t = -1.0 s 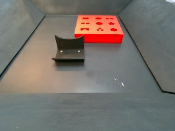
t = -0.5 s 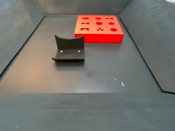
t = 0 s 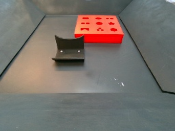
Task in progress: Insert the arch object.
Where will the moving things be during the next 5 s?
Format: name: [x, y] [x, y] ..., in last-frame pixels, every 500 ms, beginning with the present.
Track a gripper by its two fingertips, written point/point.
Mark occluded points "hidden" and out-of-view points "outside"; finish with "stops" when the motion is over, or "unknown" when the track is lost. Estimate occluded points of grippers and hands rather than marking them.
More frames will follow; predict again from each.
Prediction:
blue arch peg: hidden [82, 3] [83, 5] [83, 8] [80, 9] [79, 11] [80, 14] [83, 16] [85, 17] [84, 18] [84, 19]
robot gripper: outside outside [84, 1]/[84, 0] [83, 5]/[83, 3] [80, 7]/[80, 5] [79, 9]/[79, 7] [79, 13]/[79, 10] [83, 14]/[83, 12] [84, 15]/[84, 13] [84, 16]/[84, 14] [84, 18]/[84, 16]

